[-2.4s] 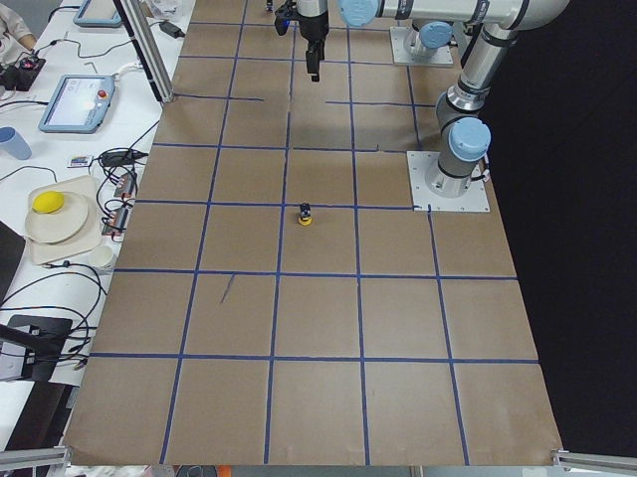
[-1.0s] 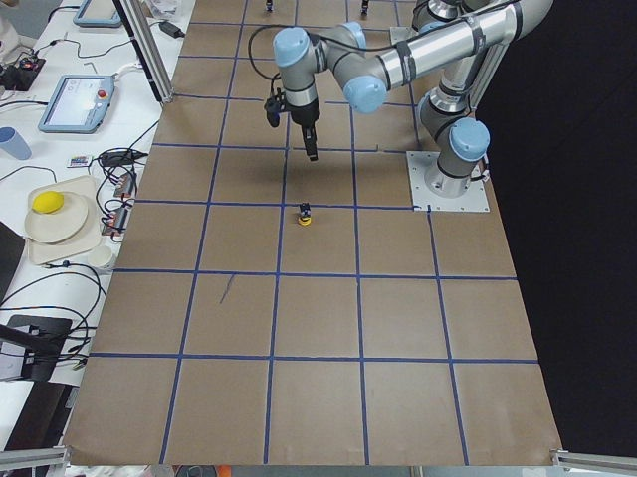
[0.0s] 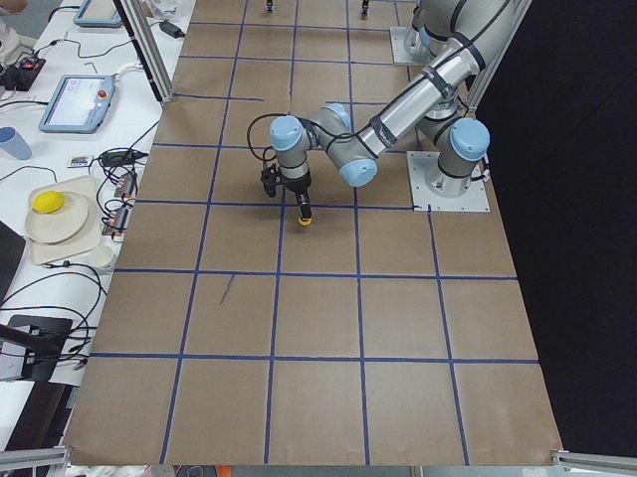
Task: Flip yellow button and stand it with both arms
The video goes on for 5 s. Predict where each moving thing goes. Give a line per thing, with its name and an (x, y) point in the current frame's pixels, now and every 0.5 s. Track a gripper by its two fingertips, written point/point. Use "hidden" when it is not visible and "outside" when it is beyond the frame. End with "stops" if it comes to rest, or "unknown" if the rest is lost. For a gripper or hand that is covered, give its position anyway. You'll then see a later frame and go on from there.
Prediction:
yellow push button with black body: (305, 215) (306, 212) (296, 186) hidden hidden (281, 37) hidden hidden hidden hidden hidden
robot's left gripper: (309, 218)/(303, 198) (310, 214)/(306, 203) (302, 192)/(301, 181) (287, 126)/(287, 114) (285, 71)/(285, 59) (290, 38)/(291, 28) (297, 18)/(300, 8) outside outside stops

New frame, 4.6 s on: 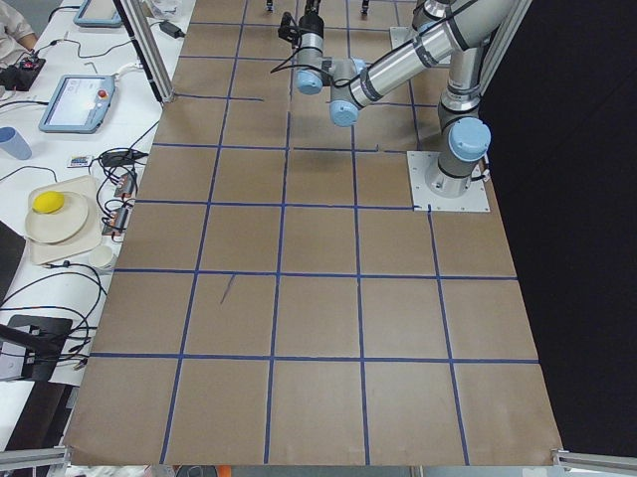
robot's left gripper: outside outside outside outside outside (294, 15)/outside (290, 42)/(287, 12) (311, 68)/(306, 45) (313, 82)/(310, 65) stops

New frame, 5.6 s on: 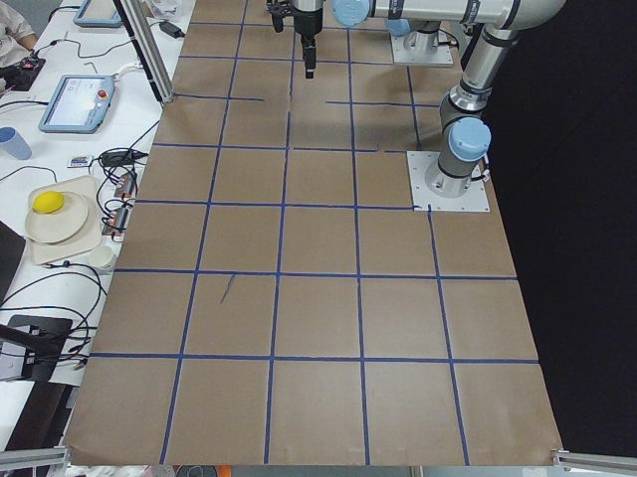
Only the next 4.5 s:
robot's right gripper: outside outside (320, 1)/(313, 0) (320, 1)/(313, 1) (322, 1)/(311, 0) outside outside outside outside outside

